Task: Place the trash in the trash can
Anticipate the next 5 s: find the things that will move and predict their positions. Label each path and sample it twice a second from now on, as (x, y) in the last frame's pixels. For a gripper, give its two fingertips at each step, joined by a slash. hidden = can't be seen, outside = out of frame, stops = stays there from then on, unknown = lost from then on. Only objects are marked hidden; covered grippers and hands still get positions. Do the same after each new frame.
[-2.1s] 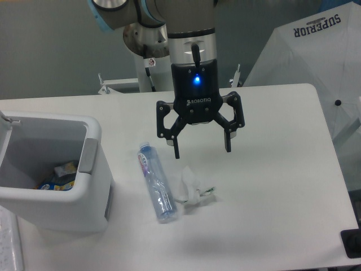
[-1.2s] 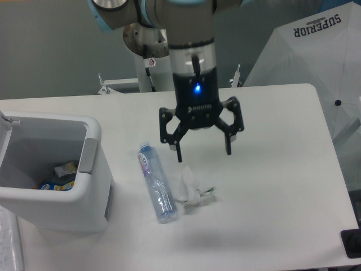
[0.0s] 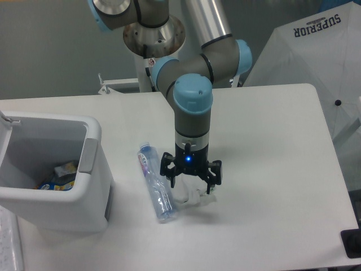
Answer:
crumpled white wrapper: (193, 191) (193, 191) (193, 191) (193, 191) (193, 191) (194, 191) (196, 193) (197, 198) (191, 208) (154, 189) (97, 165)
gripper: (208, 191)/(175, 186) (211, 190)/(180, 183) (213, 194)/(184, 187) (212, 194)/(183, 188) (208, 195)/(182, 190) (203, 196)/(187, 192) (197, 195)/(192, 195) (201, 203)/(197, 202) (204, 202)/(198, 202) (191, 187)/(184, 186) (108, 152)/(99, 149)

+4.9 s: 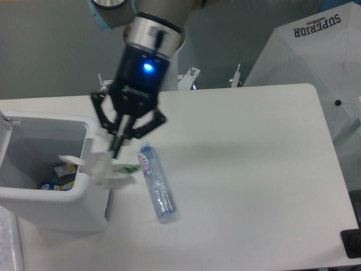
crumpled white wrapper: (103, 166) (48, 155) (57, 178) stops
gripper: (118, 155)/(110, 152) (56, 144)/(48, 140) (47, 153)/(18, 139) (69, 155)/(25, 134) (128, 159)/(82, 146) (182, 170)/(142, 170) (191, 186)/(158, 190) (190, 192)/(159, 198) (189, 198)/(158, 205) (183, 204)/(154, 210) (182, 204)/(153, 210)

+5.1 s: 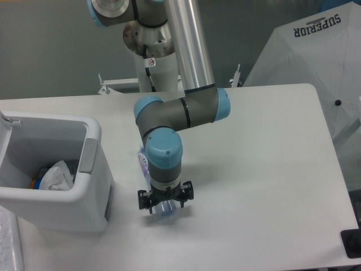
clear plastic bottle: (157, 183) (157, 183) (157, 183) (157, 183) (158, 183) (160, 185) (171, 199) (186, 220) (166, 213) (112, 185) (53, 169)
gripper: (182, 205)/(153, 210) (179, 206)/(152, 212) (180, 206)/(153, 211) (178, 206)/(155, 211) (176, 207)/(155, 211) (175, 207)/(156, 210) (191, 219)/(171, 224) (217, 247)/(187, 253) (209, 236)/(174, 243) (144, 204)/(105, 206) (74, 194)/(34, 190)

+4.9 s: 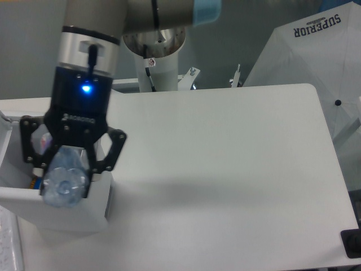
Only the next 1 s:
clear plastic bottle: (60, 168) (28, 171) (24, 172)
gripper: (84, 192)/(44, 189) (41, 195)/(4, 189) (33, 195)/outside

